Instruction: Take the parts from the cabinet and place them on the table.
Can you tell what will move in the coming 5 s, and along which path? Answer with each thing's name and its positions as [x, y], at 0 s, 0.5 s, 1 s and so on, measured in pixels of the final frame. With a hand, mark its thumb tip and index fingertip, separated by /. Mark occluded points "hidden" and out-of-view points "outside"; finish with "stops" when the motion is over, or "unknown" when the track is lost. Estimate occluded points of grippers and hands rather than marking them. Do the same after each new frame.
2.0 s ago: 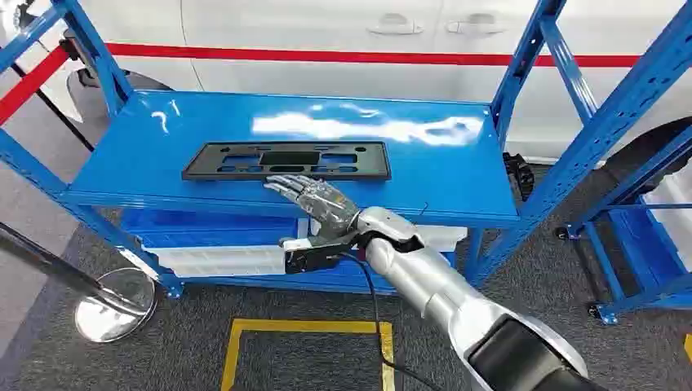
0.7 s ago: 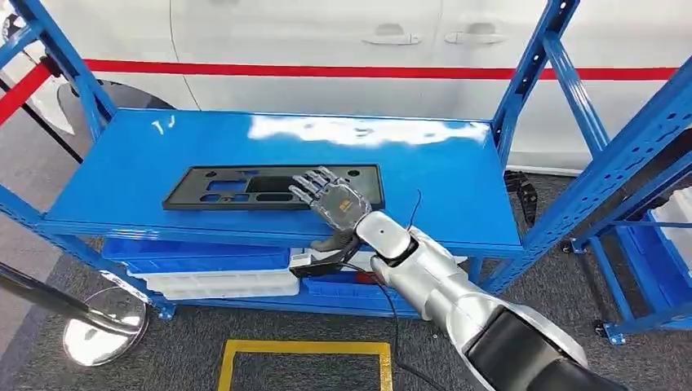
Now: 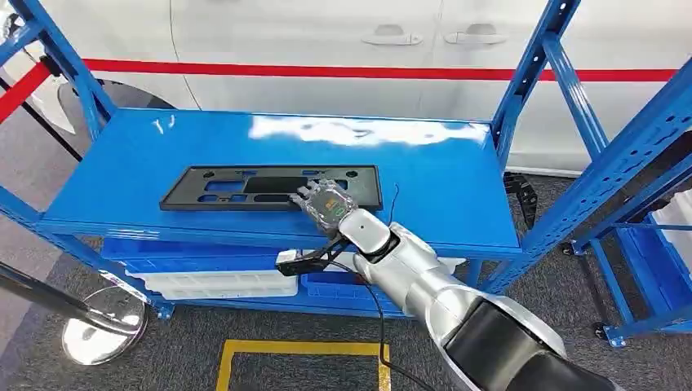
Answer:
black plastic license plate holder: [272, 188] [276, 190] [278, 189] [270, 190] [273, 189] [277, 188] [274, 189] [268, 190] [268, 191] [256, 179] [224, 147]
right five-fingered robot hand: [308, 221]/[291, 195] [310, 217]/[295, 200] [301, 218]/[282, 190] [287, 224]/[268, 179] [290, 233]/[281, 180] [293, 242]/[294, 181] [312, 238]/[309, 179] [334, 231]/[325, 175] [339, 220]/[327, 183] [334, 206]/[323, 183] [314, 189]/[308, 172]

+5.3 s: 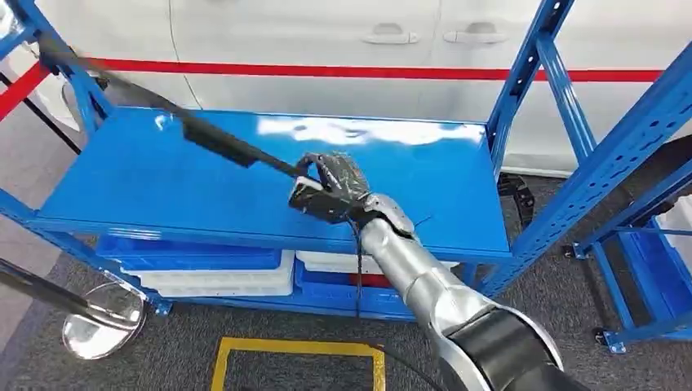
black plastic license plate holder: [205, 127] [373, 38] [443, 148] [449, 177] [454, 205] [481, 246] [484, 244] [481, 244] [489, 248] stops
right five-fingered robot hand: [302, 179]/[299, 165] [332, 140]/[328, 129] [349, 242]/[339, 231] [350, 263]/[338, 254] [350, 284]/[336, 277] [358, 284]/[345, 278] [364, 282]/[350, 278] [360, 280]/[346, 274] [364, 274]/[350, 269] stops

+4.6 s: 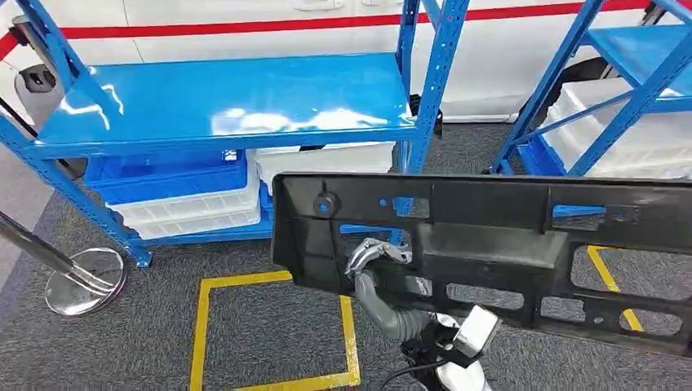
black plastic license plate holder: [487, 251] [491, 253] [487, 259] [500, 266] [507, 285] [521, 296] [526, 304] [529, 314] [524, 311] [514, 308] [506, 284]
right five-fingered robot hand: [361, 277]/[347, 271] [366, 276]/[352, 271] [361, 278]/[347, 273] [372, 278]/[357, 273] [378, 289]/[363, 283] [388, 295]/[373, 288] [390, 303]/[376, 295] [390, 312]/[376, 304] [383, 310]/[368, 301] [377, 306]/[363, 298] [374, 284]/[359, 277]

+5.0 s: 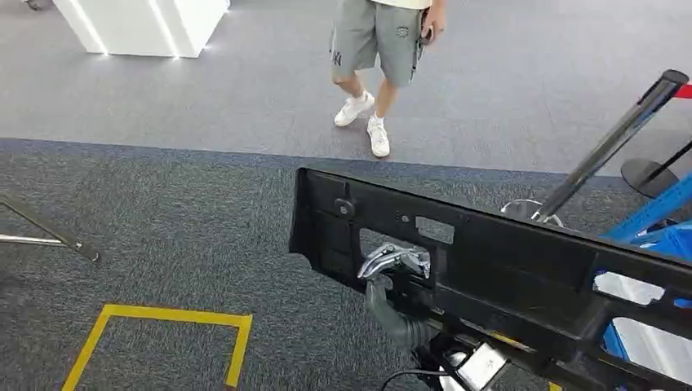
black plastic license plate holder: [506, 284] [519, 286] [521, 282] [520, 281] [522, 285] [524, 289] [518, 277] [514, 267] [517, 264] [520, 261] [522, 260]
right five-fingered robot hand: [374, 284]/[359, 277] [386, 283]/[371, 276] [389, 276]/[374, 268] [389, 273]/[374, 266] [392, 277]/[378, 270] [396, 281]/[382, 273] [392, 272]/[379, 265] [390, 265]/[377, 258] [392, 262]/[379, 254] [394, 258]/[382, 251] [396, 256]/[384, 250]

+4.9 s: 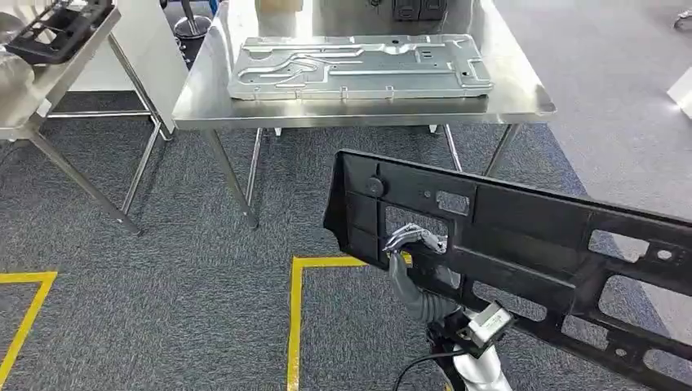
black plastic license plate holder: [521, 259] [524, 262] [523, 265] [515, 264] [521, 258] [527, 251] [520, 202] [355, 129] [341, 127] [353, 138] [365, 153]
right five-fingered robot hand: [396, 256]/[384, 249] [398, 258]/[386, 252] [399, 261]/[386, 254] [395, 259]/[382, 253] [398, 252]/[385, 246] [401, 245]/[388, 239] [403, 195]/[389, 188] [408, 117]/[394, 78] [410, 114]/[400, 79] [413, 125]/[408, 96] [413, 129]/[411, 90]

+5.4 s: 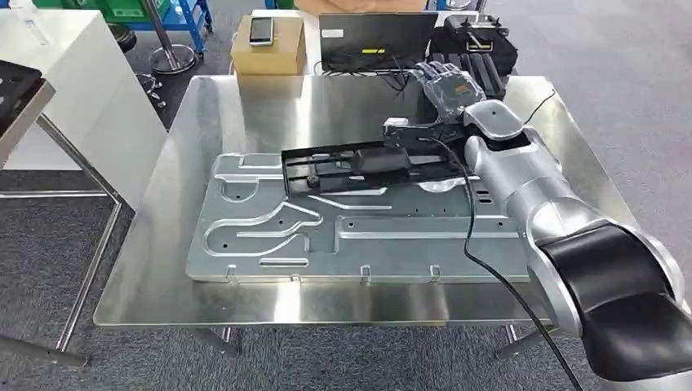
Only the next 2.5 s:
black plastic license plate holder: [378, 163] [371, 142] [384, 118] [403, 95] [434, 80] [463, 76]
right five-fingered robot hand: [408, 125]/[410, 71] [415, 114]/[421, 63] [413, 112]/[418, 58] [411, 110]/[415, 54] [410, 112]/[412, 55] [409, 117]/[410, 60]

